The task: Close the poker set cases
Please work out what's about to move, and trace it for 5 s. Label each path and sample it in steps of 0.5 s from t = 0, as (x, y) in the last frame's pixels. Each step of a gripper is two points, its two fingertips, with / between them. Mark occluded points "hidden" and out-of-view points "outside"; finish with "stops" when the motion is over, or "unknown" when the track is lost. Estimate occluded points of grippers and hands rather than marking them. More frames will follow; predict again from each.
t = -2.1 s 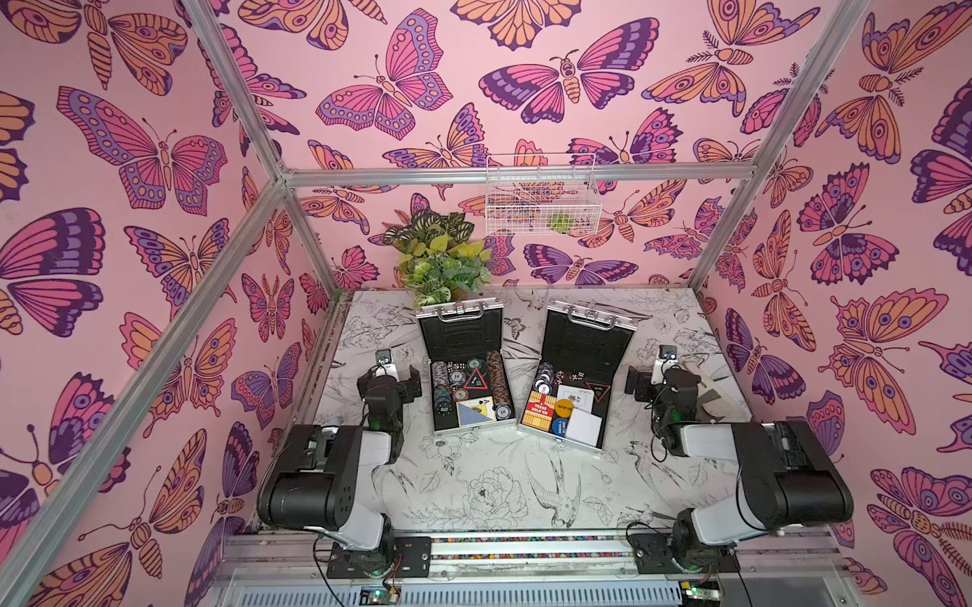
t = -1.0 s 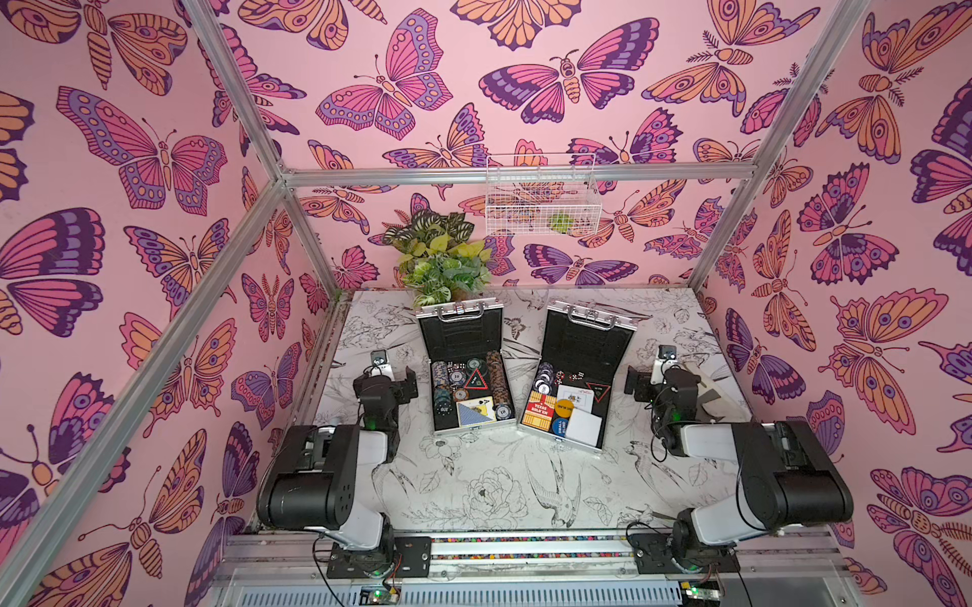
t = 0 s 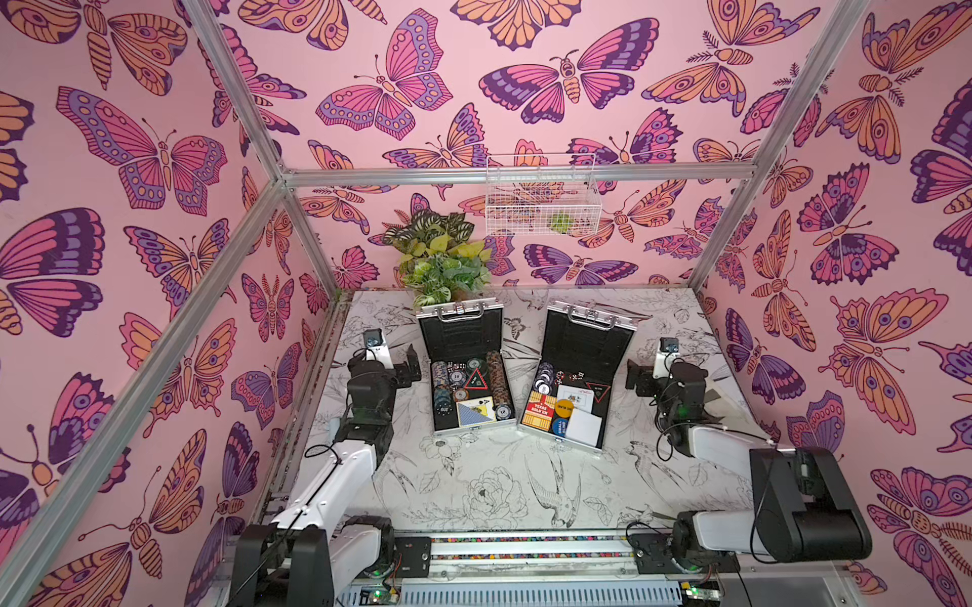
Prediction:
robot's left gripper: (370, 350)/(411, 346) (440, 370)/(477, 378) (491, 378)/(522, 397) (513, 387)/(538, 415) (525, 411)/(545, 444) (533, 412)/(551, 447) (533, 398)/(555, 429) (526, 385)/(550, 412) (523, 384)/(549, 410) (522, 385)/(548, 413) (533, 355)/(562, 386)
robot's right gripper: (629, 361)/(665, 362) (618, 363)/(650, 360) (616, 352)/(644, 348) (623, 333)/(643, 331) (623, 333)/(630, 332) (626, 332)/(628, 332) (624, 333)/(626, 332) (600, 347)/(615, 344) (590, 357)/(613, 355) (588, 366)/(613, 365) (586, 377)/(611, 376)

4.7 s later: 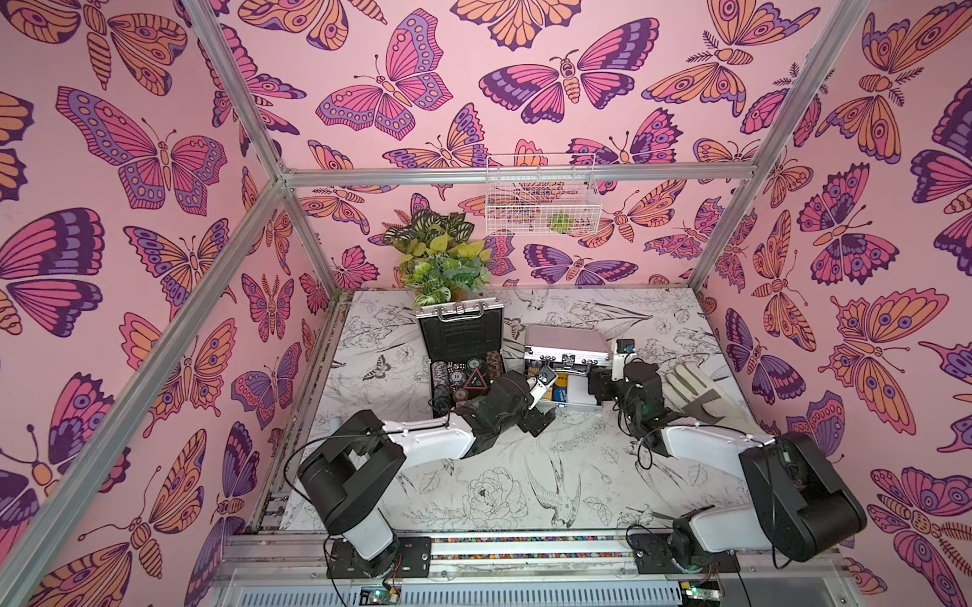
robot's left gripper: (527, 377)/(554, 407) (540, 337)/(570, 368) (547, 326)/(575, 353) (539, 335)/(566, 360) (538, 338)/(566, 361) stops
robot's right gripper: (587, 367)/(613, 366) (584, 381)/(610, 380) (582, 389)/(608, 389) (585, 397)/(612, 397) (586, 397)/(613, 398) (575, 403)/(600, 401) (570, 401)/(593, 401) (569, 398)/(588, 399) (571, 396)/(581, 397) stops

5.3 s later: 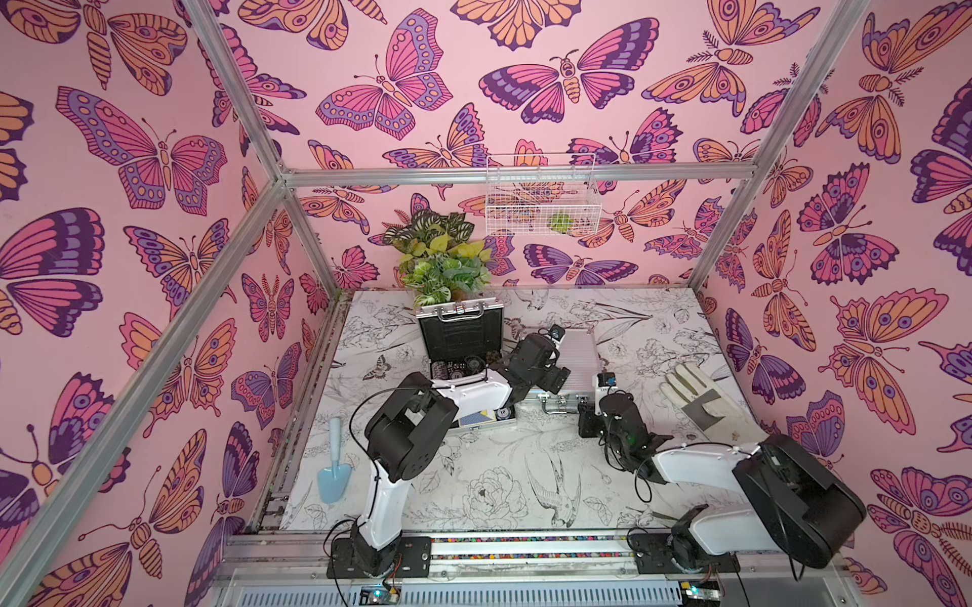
robot's left gripper: (534, 350)/(564, 371) (533, 354)/(564, 372) (532, 356)/(564, 372) (531, 357)/(563, 372) (526, 359)/(558, 373) (523, 373)/(545, 381) (541, 370)/(550, 373) (546, 380)/(546, 380) (546, 374)/(547, 374) stops
robot's right gripper: (578, 407)/(582, 407) (573, 411)/(590, 410) (583, 384)/(605, 383) (580, 383)/(602, 381) (575, 376)/(597, 375) (575, 376)/(596, 375) (574, 376)/(596, 375) (573, 375)/(595, 373) (559, 382)/(580, 373) (564, 409)/(578, 385) (558, 405)/(571, 380)

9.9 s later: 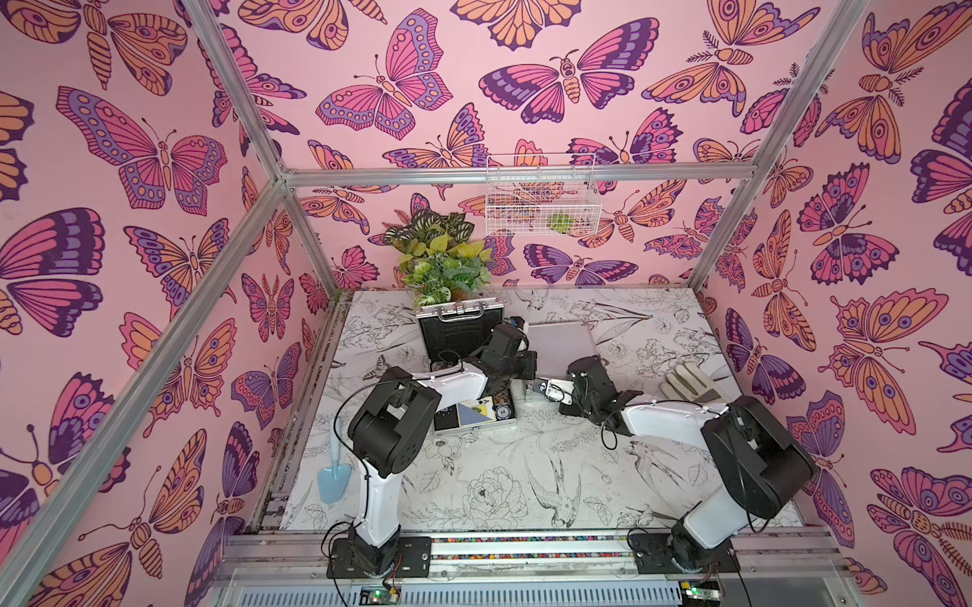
silver poker case with red and yellow card box: (559, 361) (556, 355) (554, 354) (554, 354) (554, 354) (554, 354) (554, 354) (554, 354) (554, 354) (556, 354) (601, 348)
robot's left gripper: (534, 363)/(535, 363) (534, 363)/(534, 363) (535, 363)/(535, 364) (534, 364)/(535, 364) (534, 364)/(535, 364) (534, 365)/(535, 365) (530, 368)/(538, 369) (503, 382)/(532, 389) (464, 379)/(501, 384) (428, 390)/(466, 387) (416, 396)/(453, 389)
robot's right gripper: (563, 398)/(569, 372) (566, 390)/(571, 369) (566, 388)/(569, 369) (566, 387)/(567, 372) (566, 379)/(566, 375) (565, 368)/(565, 368) (562, 333)/(577, 319) (540, 346)/(558, 335) (516, 351)/(533, 341) (515, 344)/(533, 335) (561, 331)/(581, 328)

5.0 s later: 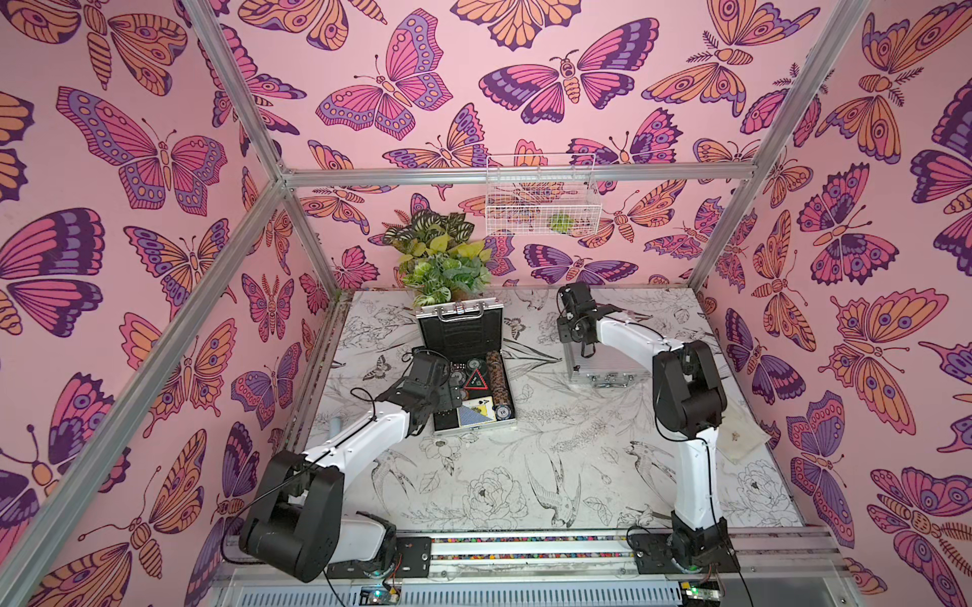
silver poker case with red triangle marker: (466, 367) (466, 367) (466, 367) (466, 367) (467, 366) (472, 365) (491, 364) (506, 369) (506, 381) stops
robot's left gripper: (416, 396)/(453, 389) (410, 405)/(446, 395) (412, 405)/(448, 394) (414, 404)/(449, 393) (414, 405)/(449, 394) (417, 409)/(452, 398) (435, 399)/(470, 391) stops
robot's right gripper: (563, 331)/(583, 328) (524, 337)/(539, 332) (494, 329)/(505, 322) (494, 317)/(504, 312) (498, 310)/(501, 308) (502, 311)/(504, 310) (529, 309)/(531, 308) (544, 316)/(545, 315) (542, 338)/(544, 337) (542, 365)/(549, 362) (535, 376)/(547, 370)

